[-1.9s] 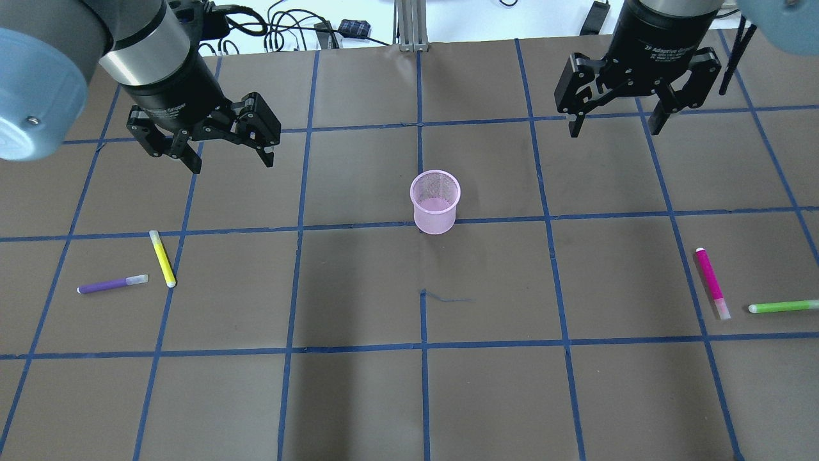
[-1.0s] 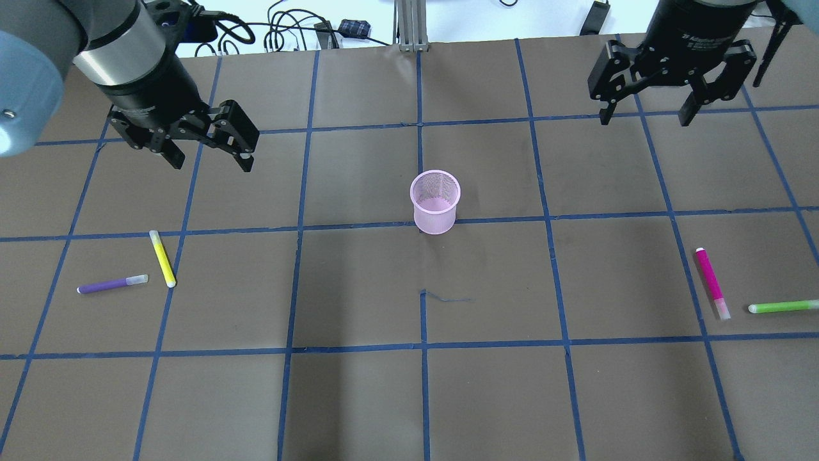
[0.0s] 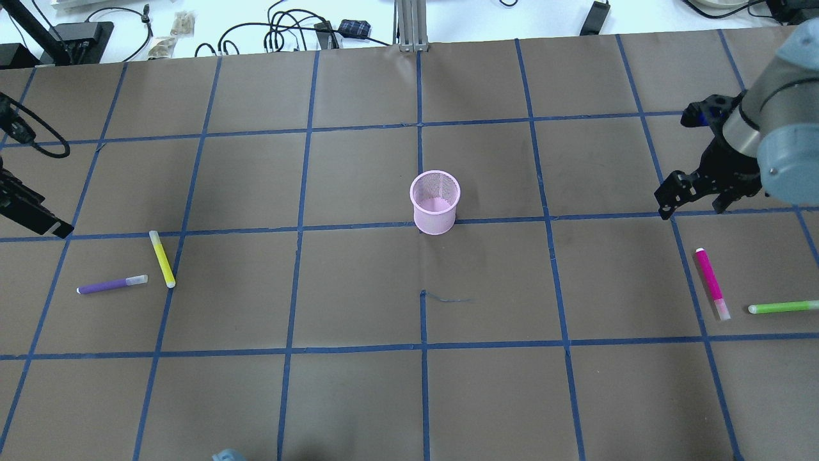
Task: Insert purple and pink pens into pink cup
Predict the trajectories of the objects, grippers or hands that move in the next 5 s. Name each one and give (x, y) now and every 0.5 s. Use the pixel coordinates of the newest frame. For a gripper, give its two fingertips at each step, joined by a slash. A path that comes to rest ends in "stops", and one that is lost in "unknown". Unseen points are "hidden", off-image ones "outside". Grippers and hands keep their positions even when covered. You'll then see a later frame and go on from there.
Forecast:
purple pen: (113, 284) (113, 284) (113, 284) (113, 284) (113, 279) (91, 247) (94, 198) (144, 164) (202, 147) (273, 143) (291, 141)
pink pen: (713, 283) (713, 283) (713, 283) (713, 283) (713, 283) (716, 280) (702, 237) (660, 187) (634, 161) (570, 140) (479, 118)
robot's left gripper: (44, 204)/(71, 231) (67, 226)/(72, 262) (94, 257)/(90, 294) (104, 272)/(102, 295) (104, 281)/(104, 284) (80, 252)/(80, 255) (82, 204)/(82, 207) (129, 164)/(131, 166) (195, 154)/(199, 154) (272, 151)/(276, 148) (294, 148)/(298, 145)
robot's right gripper: (663, 214)/(713, 208) (673, 252)/(718, 242) (683, 261)/(720, 255) (689, 265)/(715, 261) (693, 265)/(710, 263) (702, 263)/(710, 262) (692, 218)/(701, 217) (633, 157)/(642, 155) (625, 135)/(634, 133) (564, 120)/(574, 119) (466, 90)/(475, 90)

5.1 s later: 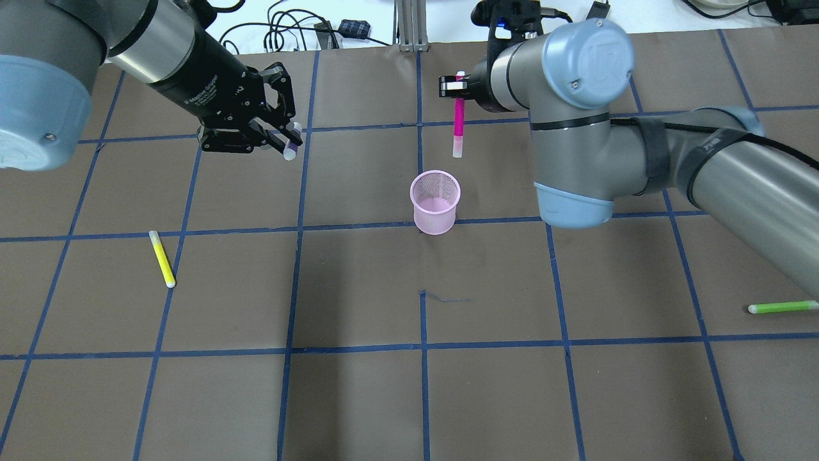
purple pen: (293, 141) (293, 142) (294, 144) (311, 146) (342, 146) (381, 156) (425, 170) (440, 192) (431, 204) stops
pink pen: (459, 114) (441, 133) (442, 158) (440, 177) (436, 189) stops
robot's left gripper: (293, 148)/(298, 145) (292, 149)/(297, 146) (293, 151)/(297, 148) (303, 156)/(307, 152) (344, 148)/(347, 143) (383, 159)/(385, 155) (440, 176)/(441, 171) (450, 182)/(452, 176) (435, 191)/(450, 144) (382, 162)/(408, 113) (274, 172)/(330, 146)
robot's right gripper: (455, 91)/(464, 91) (436, 110)/(445, 111) (439, 141)/(448, 142) (437, 156)/(449, 156) (434, 133)/(471, 138) (480, 101)/(529, 108) (525, 113)/(584, 114) (551, 133)/(616, 128) (552, 134)/(617, 128) (551, 132)/(616, 126) (542, 126)/(607, 121)

